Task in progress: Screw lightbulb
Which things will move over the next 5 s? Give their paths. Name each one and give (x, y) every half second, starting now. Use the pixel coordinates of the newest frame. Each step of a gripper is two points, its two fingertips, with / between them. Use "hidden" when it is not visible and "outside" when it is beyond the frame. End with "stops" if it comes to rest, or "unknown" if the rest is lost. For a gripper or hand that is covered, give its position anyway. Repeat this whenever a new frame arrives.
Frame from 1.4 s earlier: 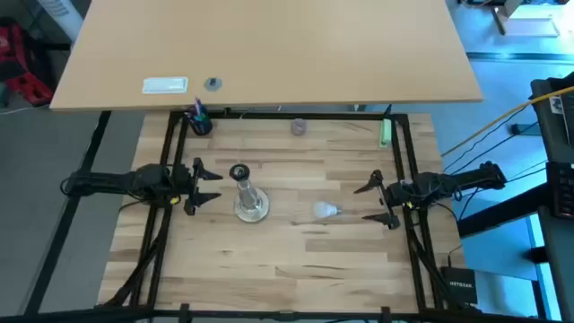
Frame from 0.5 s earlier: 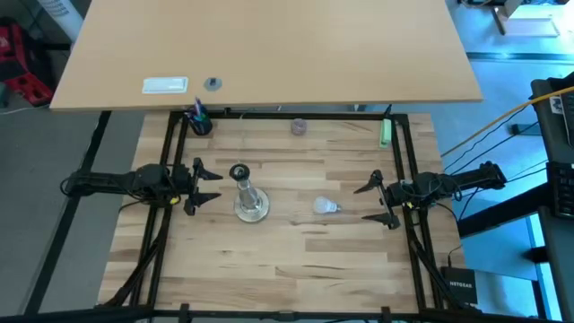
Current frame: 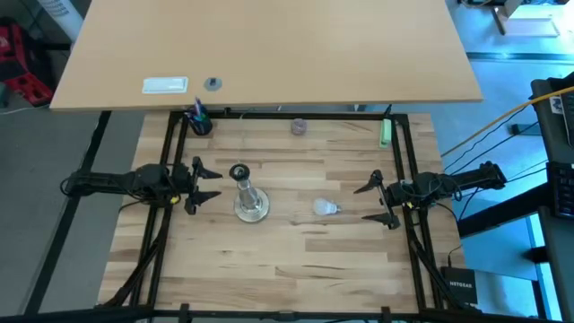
silver lamp base with black socket: (248, 196) (248, 196) (248, 196) (248, 196) (248, 196) (248, 196) (248, 192) (246, 177) stops
robot's left gripper: (223, 176)/(222, 191) (218, 169)/(213, 179) (213, 185)/(203, 195) (242, 237)/(233, 252) (280, 242)/(277, 258) (279, 240)/(284, 251) (262, 225)/(271, 234) (273, 205)/(282, 214) (285, 204)/(292, 214) stops
robot's right gripper: (361, 218)/(353, 194) (361, 218)/(353, 194) (361, 217)/(353, 193) (361, 217)/(354, 194) (365, 212)/(355, 192) (363, 215)/(353, 195) (361, 213)/(353, 194) (357, 215)/(351, 196) (351, 224)/(347, 205) (341, 226)/(339, 205) (336, 219)/(337, 199)

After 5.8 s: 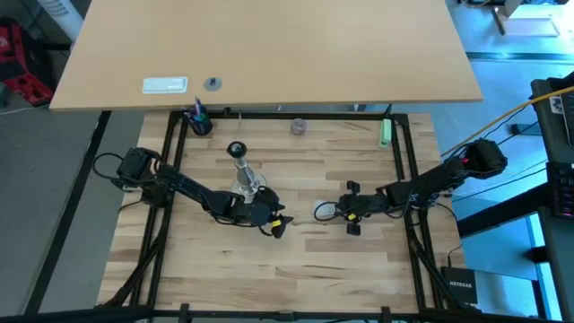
white lightbulb: (326, 208) (323, 208) (319, 209) (317, 209) (317, 209) (317, 209) (316, 208) (315, 208) (313, 209) stops
robot's left gripper: (285, 207)/(293, 217) (289, 209)/(296, 218) (290, 208)/(297, 218) (290, 208)/(297, 218) (289, 206)/(299, 219) (289, 209)/(299, 221) (290, 209)/(300, 220) (295, 207)/(304, 218) (299, 204)/(308, 215) (300, 204)/(313, 215) (306, 206)/(318, 218)
robot's right gripper: (334, 213)/(335, 208) (331, 213)/(331, 208) (325, 214)/(325, 209) (325, 214)/(325, 209) (325, 214)/(325, 208) (325, 214)/(325, 208) (324, 214)/(324, 208) (323, 215)/(323, 209) (323, 215)/(323, 210) (323, 218)/(323, 213) (322, 220)/(322, 215)

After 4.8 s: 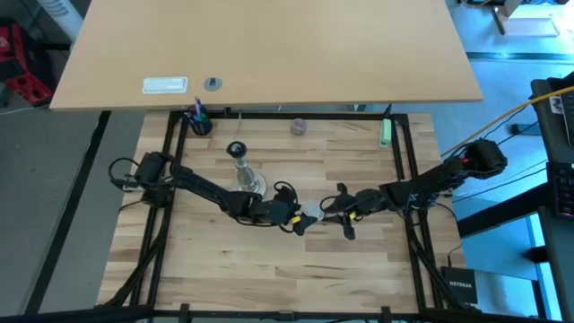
white lightbulb: (312, 212) (313, 214) (313, 216) (313, 214) (312, 214) (300, 209) (259, 173) (218, 136) (212, 131) (215, 134) (238, 167)
robot's left gripper: (304, 207)/(316, 218) (312, 204)/(322, 216) (312, 204)/(322, 215) (307, 207)/(318, 218) (310, 209)/(317, 216) (304, 214)/(309, 225) (262, 183)/(266, 199) (218, 126)/(224, 142) (205, 118)/(213, 134) (218, 125)/(222, 143) (235, 163)/(235, 182)
robot's right gripper: (322, 220)/(321, 214) (322, 221)/(321, 215) (322, 221)/(321, 215) (322, 221)/(322, 215) (322, 222)/(321, 214) (336, 228)/(333, 218) (331, 204)/(329, 192) (301, 183)/(302, 165) (278, 181)/(278, 165) (270, 176)/(270, 160) (286, 192)/(282, 175)

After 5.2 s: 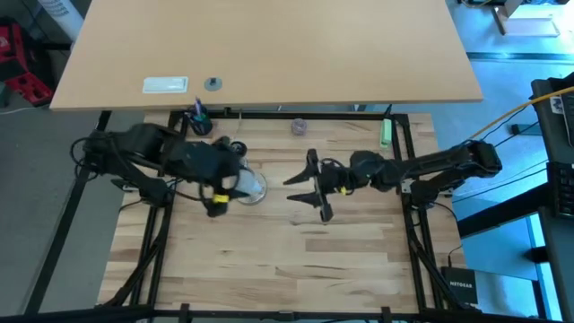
white lightbulb: (248, 183) (257, 188) (266, 193) (271, 195) (251, 170) (222, 128) (217, 120) (218, 121) (216, 121) (209, 121) (214, 122)
robot's left gripper: (250, 175)/(251, 193) (269, 184)/(269, 203) (274, 182)/(274, 201) (280, 181)/(281, 200) (257, 147)/(263, 166) (220, 111)/(231, 126) (218, 109)/(229, 125) (217, 110)/(229, 125) (222, 113)/(233, 127) (211, 109)/(222, 123) (213, 111)/(224, 124)
robot's right gripper: (286, 197)/(283, 185) (285, 199)/(285, 198) (275, 201)/(275, 201) (281, 203)/(280, 200) (293, 187)/(295, 176) (264, 188)/(265, 173) (244, 187)/(247, 172) (243, 181)/(245, 172) stops

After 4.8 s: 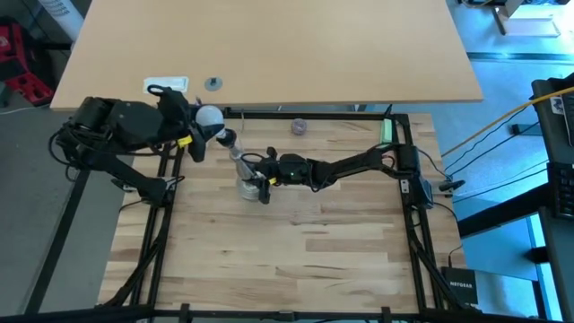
white lightbulb: (211, 121) (218, 124) (228, 135) (239, 147) (243, 151) (239, 143) (235, 135) (237, 131) (243, 130) (249, 131) (250, 129)
silver lamp base with black socket: (243, 169) (244, 169) (246, 172) (249, 176) (251, 177) (251, 175) (251, 172) (253, 171) (257, 171) stops
robot's left gripper: (212, 110)/(223, 123) (219, 115)/(231, 129) (234, 131)/(241, 148) (254, 152)/(254, 171) (245, 132)/(255, 147) (239, 126)/(251, 139) (229, 119)/(243, 131) (236, 122)/(249, 135) (237, 116)/(251, 128) (248, 120)/(260, 133) (249, 121)/(260, 133)
robot's right gripper: (243, 178)/(245, 169) (243, 177)/(245, 168) (246, 200)/(244, 191) (251, 209)/(247, 200) (252, 182)/(253, 174) (252, 178)/(255, 170) (249, 176)/(252, 168) (251, 182)/(257, 166) (261, 177)/(267, 157) (271, 185)/(273, 163) (279, 191)/(279, 173)

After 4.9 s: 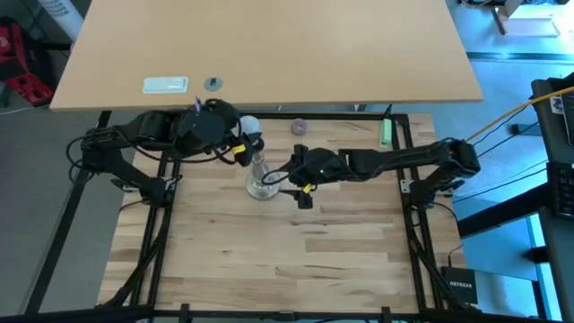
white lightbulb: (249, 129) (251, 130) (251, 130) (251, 130) (252, 136) (254, 142) (255, 154) stops
silver lamp base with black socket: (260, 171) (260, 171) (260, 171) (260, 171) (260, 176) (260, 181) (261, 189) stops
robot's left gripper: (248, 119)/(260, 131) (252, 124)/(263, 136) (253, 126)/(263, 139) (253, 127)/(263, 140) (253, 127)/(263, 140) (258, 135)/(266, 150) (265, 150)/(264, 168) (267, 146)/(265, 166) (265, 143)/(263, 166) (257, 141)/(255, 164) (237, 143)/(237, 166)
robot's right gripper: (280, 190)/(279, 170) (280, 190)/(282, 174) (273, 184)/(275, 169) (261, 187)/(265, 172) (254, 180)/(258, 169) (255, 190)/(256, 182) (256, 199)/(255, 190) (257, 200)/(255, 192) (256, 196)/(255, 187) stops

